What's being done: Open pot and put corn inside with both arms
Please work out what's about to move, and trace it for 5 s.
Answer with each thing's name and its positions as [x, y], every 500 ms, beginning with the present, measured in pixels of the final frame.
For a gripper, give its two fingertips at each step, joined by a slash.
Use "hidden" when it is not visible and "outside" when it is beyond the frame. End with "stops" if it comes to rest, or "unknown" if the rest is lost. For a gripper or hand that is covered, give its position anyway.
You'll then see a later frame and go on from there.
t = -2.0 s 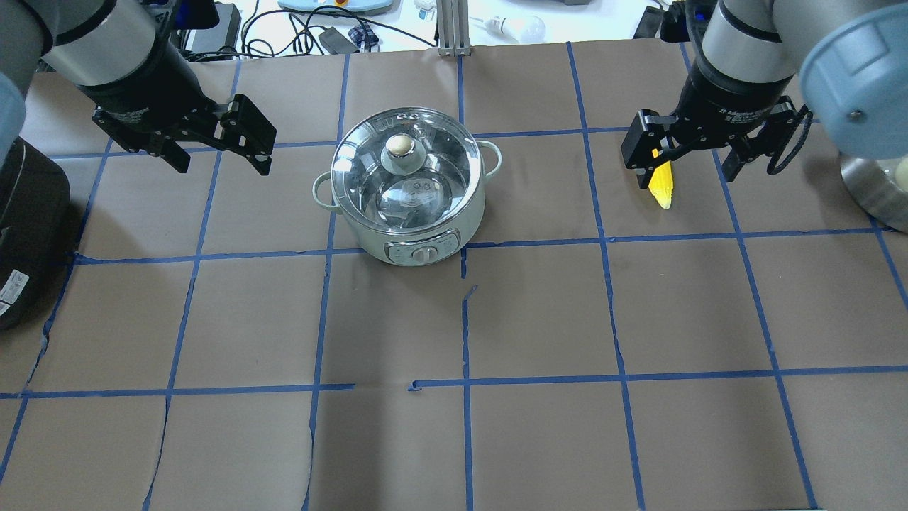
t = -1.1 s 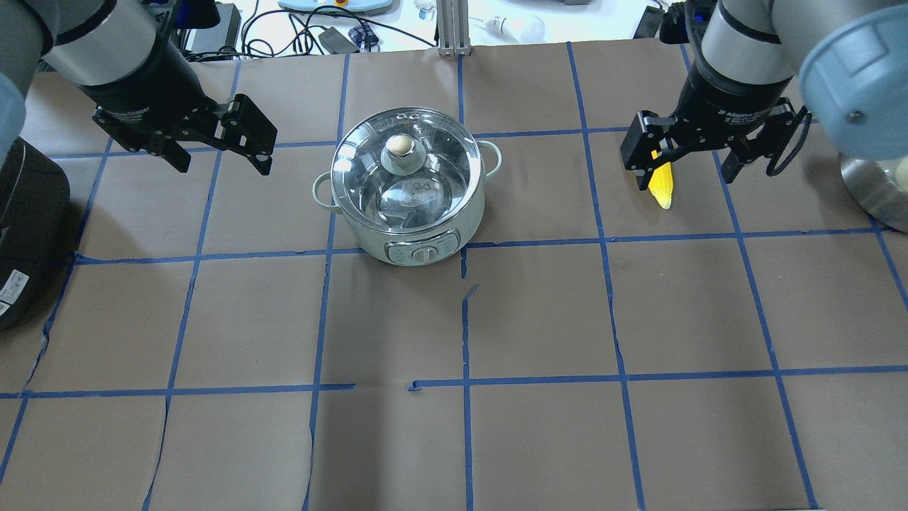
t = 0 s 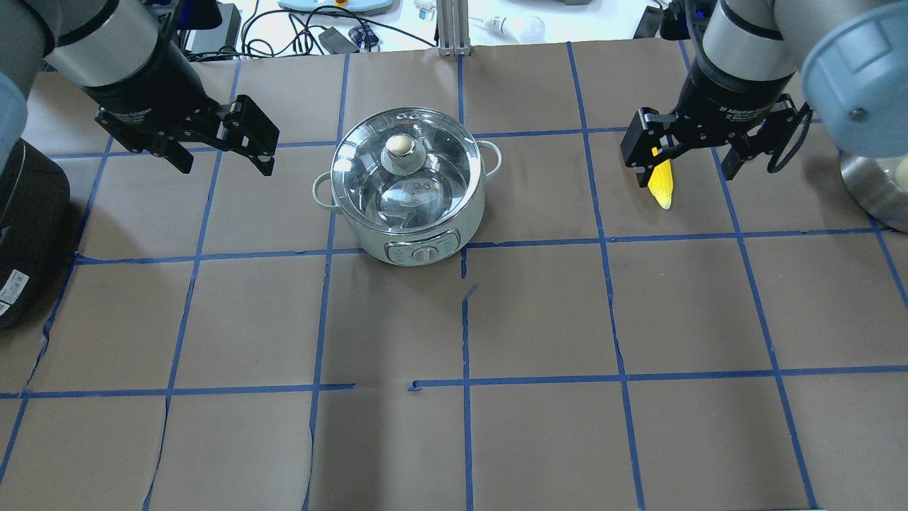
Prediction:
glass pot lid: [406, 169] [406, 169] [406, 169] [406, 169] [406, 169] [406, 169] [406, 169] [406, 169] [405, 168] [404, 165] [361, 153]
yellow corn cob: [655, 163] [655, 163] [655, 163] [655, 163] [655, 163] [655, 163] [655, 163] [655, 163] [657, 160] [659, 153] [664, 137]
robot's left gripper: [195, 168]/[269, 169] [196, 168]/[270, 169] [201, 165]/[274, 167] [267, 134]/[338, 136] [329, 116]/[392, 113] [354, 140]/[411, 135] [372, 156]/[428, 151] [381, 157]/[430, 153] [386, 157]/[429, 153] [392, 158]/[421, 155] [350, 138]/[381, 135]
robot's right gripper: [643, 181]/[721, 175] [644, 181]/[721, 174] [643, 180]/[721, 174] [644, 179]/[720, 173] [657, 162]/[729, 160] [647, 149]/[708, 149] [621, 150]/[673, 150] [633, 158]/[682, 157] [632, 164]/[678, 163] [644, 168]/[665, 167] [656, 143]/[673, 142]

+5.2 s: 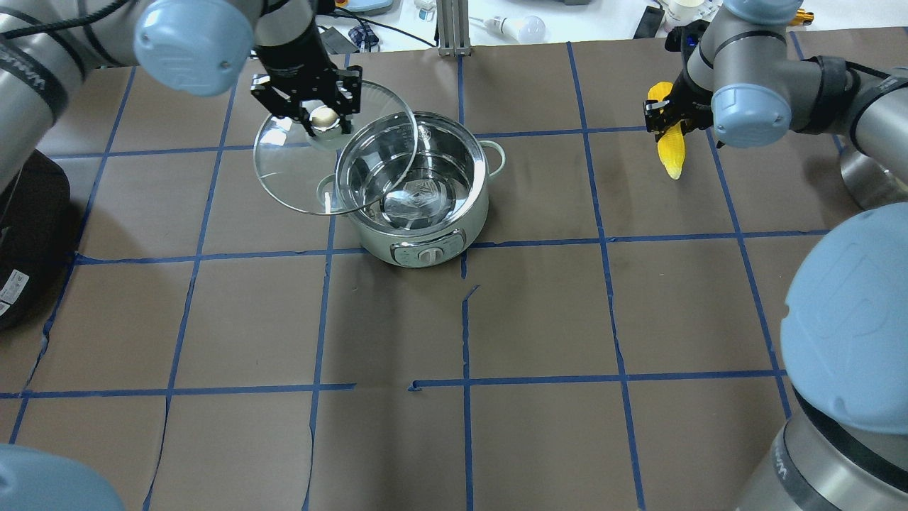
glass pot lid: [335, 146] [247, 174] [201, 212] [187, 237] [189, 245] [191, 250] stops
yellow corn cob: [667, 129] [601, 107] [498, 107] [443, 131] [423, 151] [414, 167] [417, 182] stops
robot's left gripper: [313, 133]/[344, 130] [218, 159]/[247, 159] [177, 206]/[203, 204] [166, 232]/[192, 230] [169, 236]/[194, 236] [171, 240]/[196, 239] [172, 242]/[197, 241] [142, 223]/[192, 220] [152, 171]/[213, 164] [221, 160]/[292, 154] [227, 170]/[303, 166]
robot's right gripper: [658, 136]/[676, 136] [598, 106]/[617, 108] [484, 107]/[504, 109] [427, 138]/[446, 137] [413, 148]/[431, 146] [409, 168]/[427, 166] [412, 189]/[430, 186] [397, 175]/[446, 168] [452, 120]/[514, 118] [581, 103]/[653, 106] [655, 110]/[733, 113]

